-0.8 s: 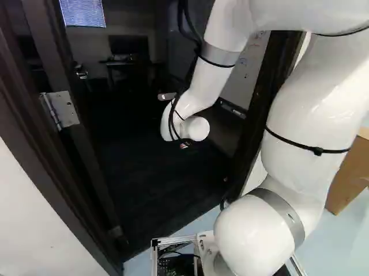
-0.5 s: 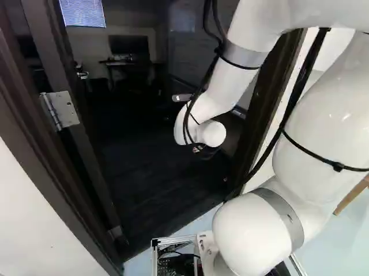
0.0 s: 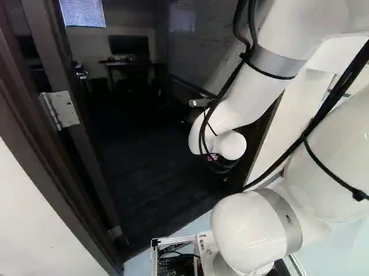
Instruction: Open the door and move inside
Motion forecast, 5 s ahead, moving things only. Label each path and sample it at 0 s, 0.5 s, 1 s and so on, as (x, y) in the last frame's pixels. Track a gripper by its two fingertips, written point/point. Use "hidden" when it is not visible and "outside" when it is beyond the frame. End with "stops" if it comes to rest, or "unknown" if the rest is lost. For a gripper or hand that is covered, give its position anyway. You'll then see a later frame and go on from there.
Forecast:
robot's right gripper: (182, 122)/(206, 120) (190, 124)/(214, 123) stops

